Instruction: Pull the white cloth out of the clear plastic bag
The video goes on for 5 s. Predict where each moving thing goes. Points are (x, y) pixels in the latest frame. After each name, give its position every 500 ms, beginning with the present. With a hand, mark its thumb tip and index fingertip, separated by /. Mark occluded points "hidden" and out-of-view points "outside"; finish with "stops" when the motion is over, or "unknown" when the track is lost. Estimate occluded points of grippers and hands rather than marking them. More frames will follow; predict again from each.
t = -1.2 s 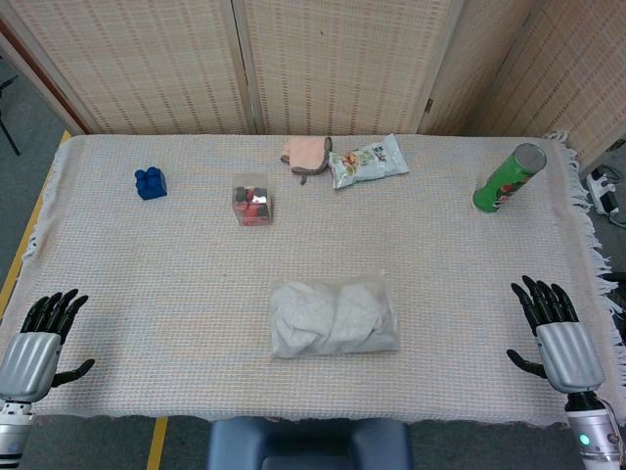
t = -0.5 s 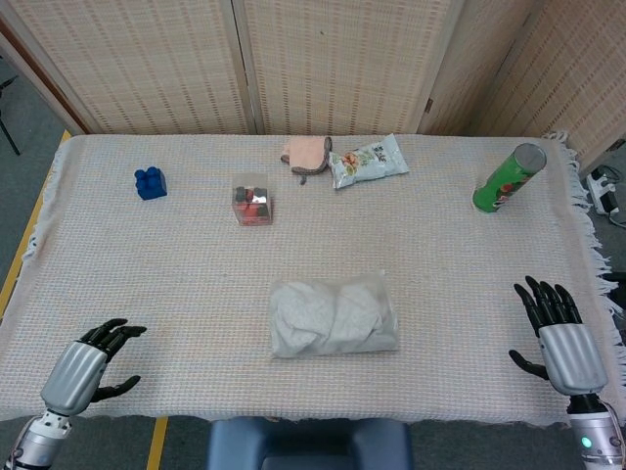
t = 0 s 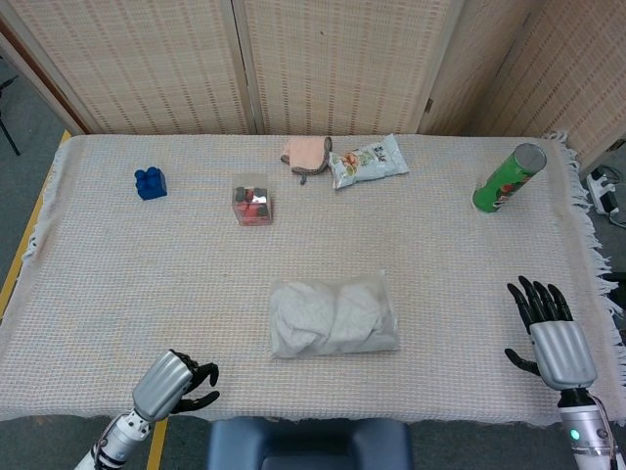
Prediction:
left robot hand: (219, 394)/(213, 385) (243, 378)/(248, 361) (268, 372)/(273, 353) (284, 365)/(289, 349) (286, 359)/(290, 344) (280, 355)/(283, 345) (276, 351)/(278, 347) (273, 351)/(275, 347) (268, 349)/(270, 345) stops
right robot hand: (506, 350)/(509, 284) (507, 348)/(509, 283) (508, 346)/(510, 281) (511, 345)/(515, 279) (511, 346)/(516, 280) (507, 350)/(509, 283) (490, 349)/(488, 290) (451, 343)/(445, 302) (417, 340)/(414, 319) (400, 338)/(398, 319) (390, 339)/(388, 316)

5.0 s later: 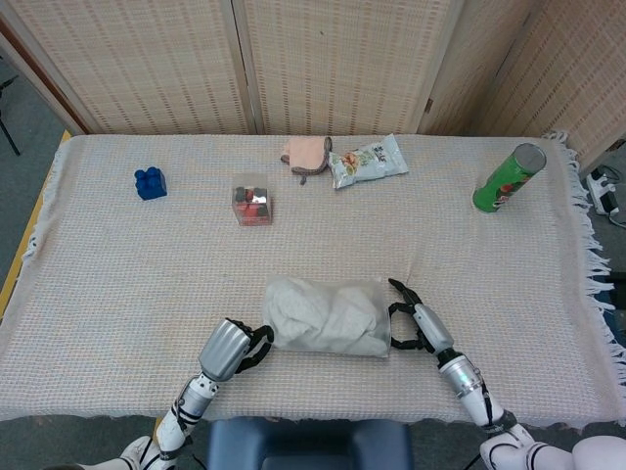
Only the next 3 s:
clear plastic bag: (327, 316) (328, 320) (322, 321) (285, 308) (242, 303) (242, 301) (249, 303)
white cloth: (324, 316) (328, 320) (346, 323) (395, 315) (440, 317) (449, 317) (449, 319)
left robot hand: (269, 345)/(271, 341) (267, 342)/(269, 338) (256, 334)/(257, 330) (219, 314)/(221, 311) (173, 301)/(174, 297) (175, 318)/(176, 291) (185, 341)/(187, 285)
right robot hand: (390, 339)/(388, 316) (397, 337)/(399, 331) (427, 329)/(433, 325) (488, 315)/(494, 311) (542, 302)/(549, 297) (534, 316)/(539, 284) (512, 338)/(514, 271)

